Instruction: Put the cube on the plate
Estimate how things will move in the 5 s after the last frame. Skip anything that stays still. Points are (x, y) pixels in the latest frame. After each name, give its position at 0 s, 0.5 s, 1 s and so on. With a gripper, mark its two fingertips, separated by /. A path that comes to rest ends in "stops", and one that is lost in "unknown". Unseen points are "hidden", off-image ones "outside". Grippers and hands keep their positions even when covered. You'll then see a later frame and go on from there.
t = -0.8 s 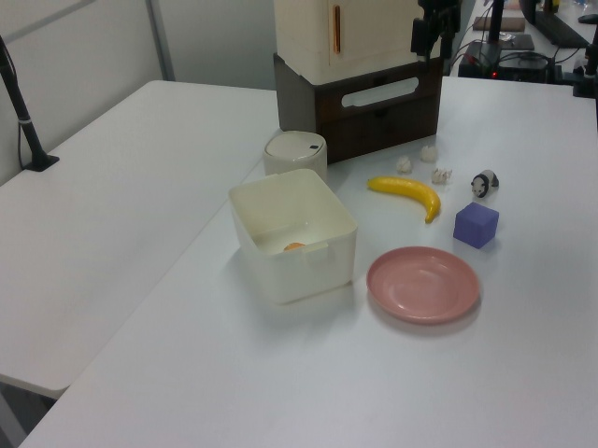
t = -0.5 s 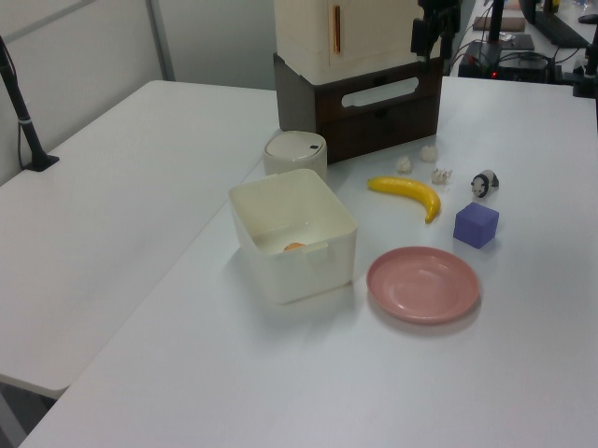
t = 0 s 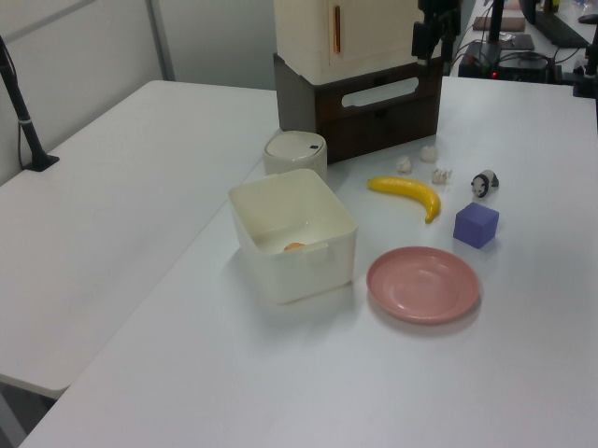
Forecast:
gripper: (447, 62)/(426, 77) (447, 67)/(426, 82) (447, 66)/(427, 81) (457, 54)/(437, 68) (461, 50)/(441, 63) (479, 39)/(461, 52) (477, 65)/(460, 80) (489, 119)/(473, 138) (489, 165)/(471, 185) (492, 193)/(473, 214) (484, 217)/(465, 237)

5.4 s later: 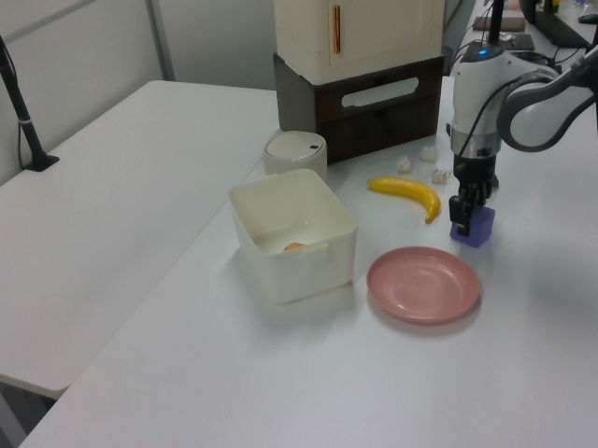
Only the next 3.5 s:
purple cube: (472, 224) (455, 203) (427, 242) (414, 261) stops
gripper: (477, 222)/(465, 235) (460, 199)/(447, 211) (432, 238)/(416, 252) (428, 248)/(404, 273) (440, 204)/(414, 229) (466, 87)/(448, 105) (474, 54)/(459, 68) (455, 54)/(440, 69)

